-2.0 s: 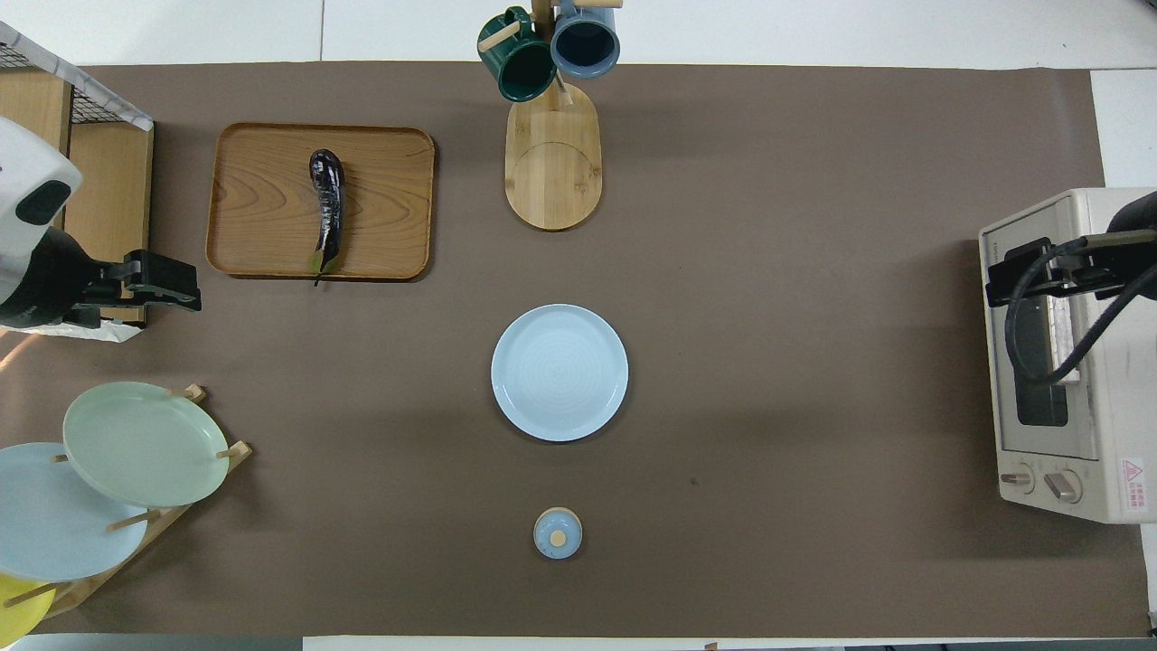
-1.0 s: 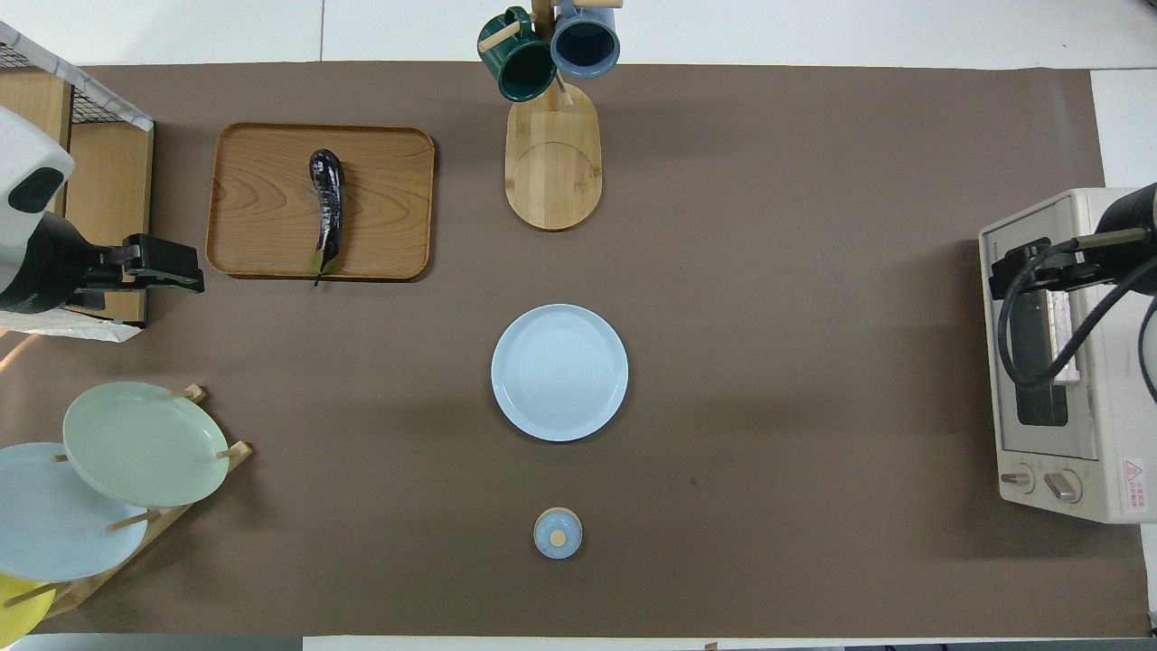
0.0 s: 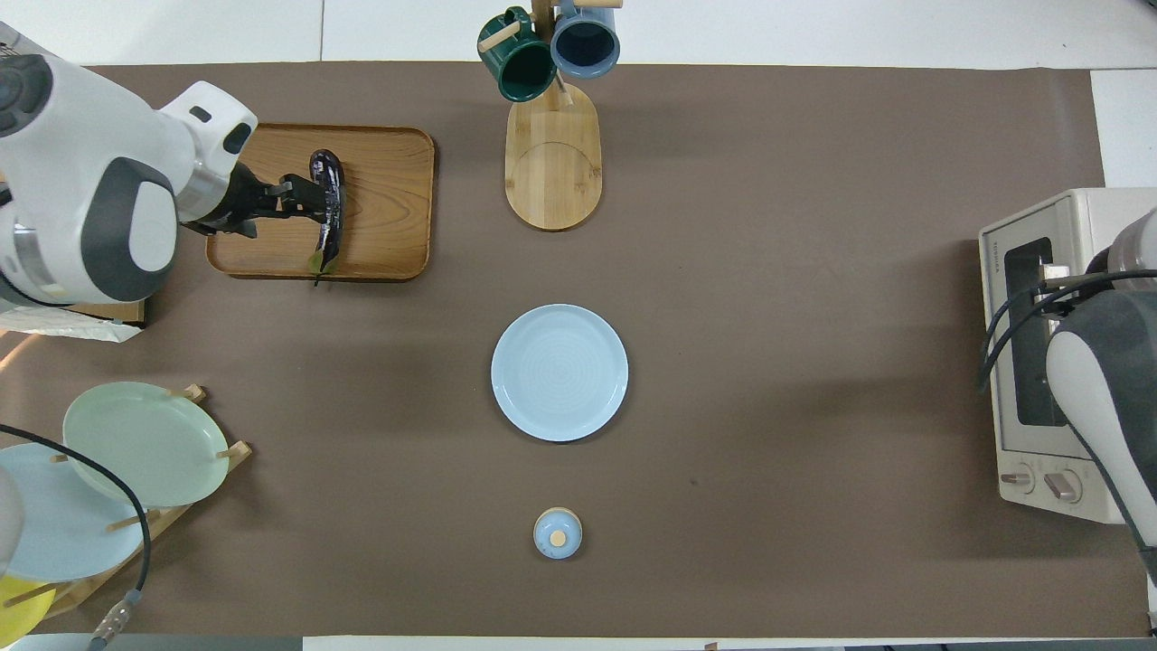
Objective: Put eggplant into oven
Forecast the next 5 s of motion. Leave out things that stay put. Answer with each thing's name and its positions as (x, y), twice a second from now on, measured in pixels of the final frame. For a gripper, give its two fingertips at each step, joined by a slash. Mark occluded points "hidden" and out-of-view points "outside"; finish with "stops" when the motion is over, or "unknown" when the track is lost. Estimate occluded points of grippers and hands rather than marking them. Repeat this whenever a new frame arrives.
dark purple eggplant: (327, 212) (327, 212) (327, 212) (327, 211) (329, 210) (313, 205) (468, 285) (560, 354) (568, 373) stops
toaster oven door: (1039, 329) (1038, 329) (1018, 329) (971, 333) (946, 337) (937, 340) stops
robot's left gripper: (317, 212)/(251, 226) (354, 220)/(292, 223) (357, 222)/(296, 223) (352, 227)/(308, 226) (346, 229)/(317, 228) (328, 219)/(308, 222) (483, 295)/(461, 300) (578, 360)/(559, 364) (587, 388)/(568, 391) (587, 380)/(554, 386) (551, 330)/(486, 344)
robot's right gripper: (1070, 311)/(1069, 311) (1073, 311)/(1072, 312) (1033, 312)/(1032, 312) (926, 314)/(925, 314) (879, 320)/(878, 320) (865, 324)/(865, 324) (847, 327)/(846, 328) (841, 322)/(821, 324) (864, 316)/(799, 322) (850, 314)/(785, 320) (820, 318)/(757, 321)

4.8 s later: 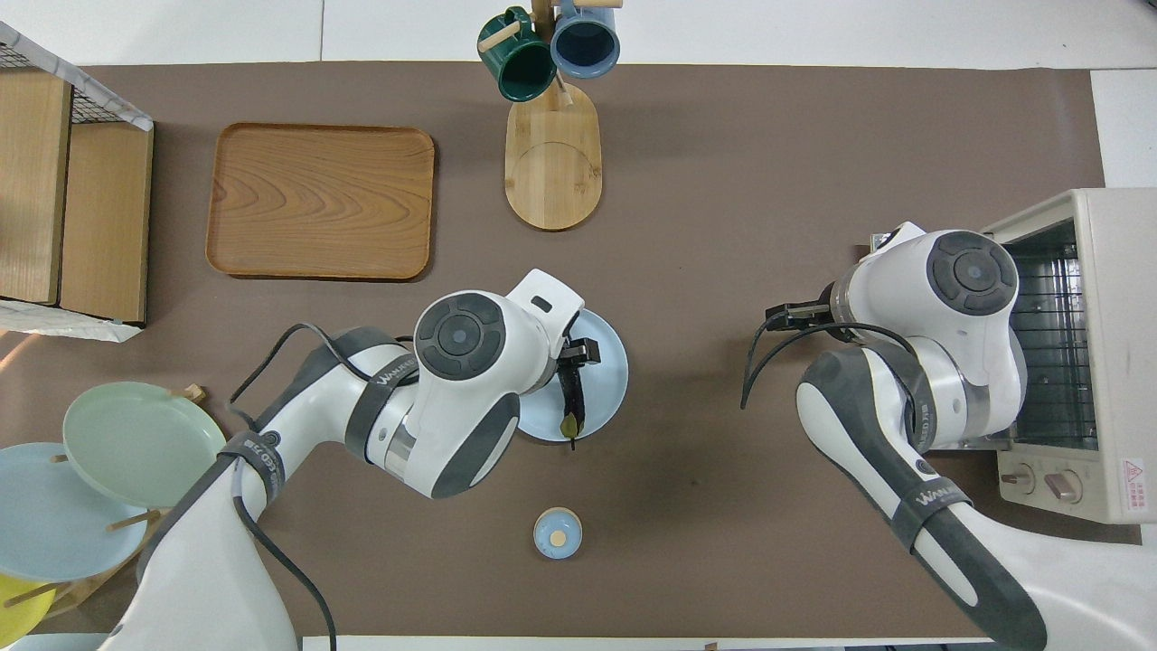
dark purple eggplant: (568, 373) (568, 373) (568, 373) (568, 373) (568, 373) (621, 334) (779, 285) (955, 320) hidden hidden hidden
light blue plate: (559, 373) (559, 373) (559, 373) (559, 373) (559, 373) (609, 338) (778, 296) (949, 329) hidden hidden hidden
robot's left gripper: (577, 355)/(514, 368) (447, 264)/(377, 283) (293, 228)/(217, 240) (192, 274)/(102, 278) (180, 300)/(86, 301) (166, 295)/(67, 294) (164, 293)/(66, 292) (156, 294)/(58, 291) (146, 294)/(47, 292) stops
robot's right gripper: (845, 316)/(780, 321) (719, 323)/(653, 331) (553, 358)/(484, 369) (530, 367)/(476, 377) (511, 387)/(485, 392) (542, 358)/(540, 359) (704, 314)/(702, 315) (871, 345)/(869, 346) (962, 337)/(960, 337) (992, 342)/(975, 349) (930, 321)/(903, 332)

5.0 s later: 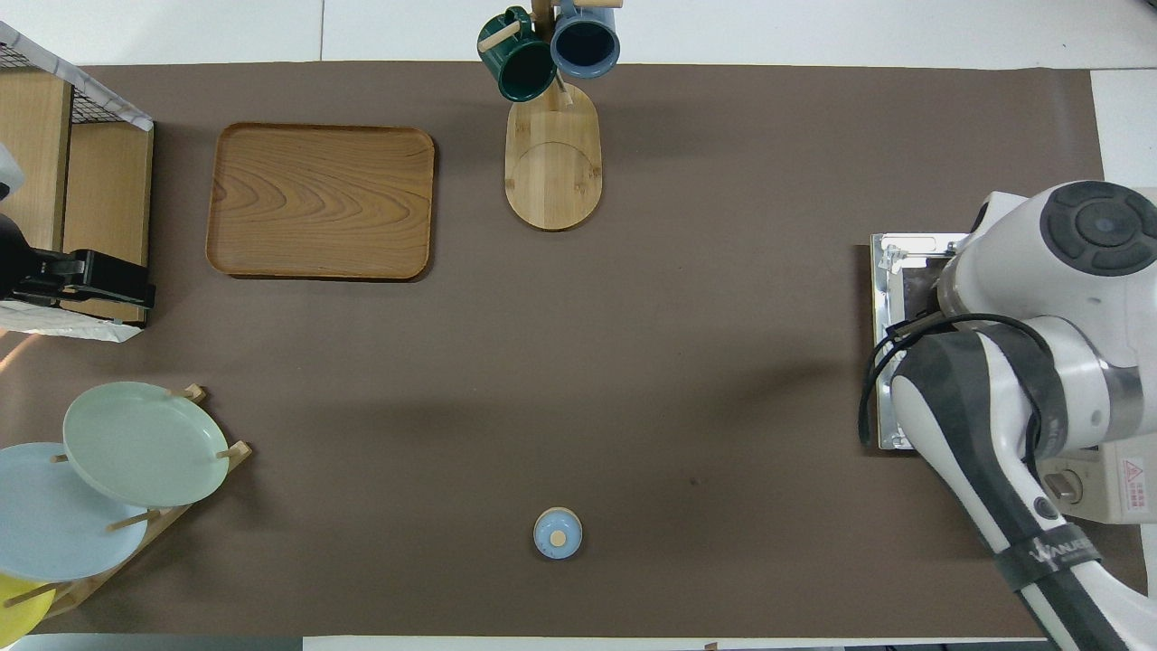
toaster oven door: (936, 340) (936, 340) (936, 340) (937, 340) (953, 337) (1019, 330) (1039, 329) stops
robot's right gripper: (946, 322)/(913, 336) (837, 338)/(836, 338) (861, 341)/(860, 341) (866, 345)/(865, 345) (896, 333)/(895, 334) (1016, 325)/(1015, 325) (1073, 328)/(1045, 338) (1106, 299)/(1015, 324) (1079, 307)/(984, 323) (1086, 301)/(991, 316) (1092, 292)/(995, 306)

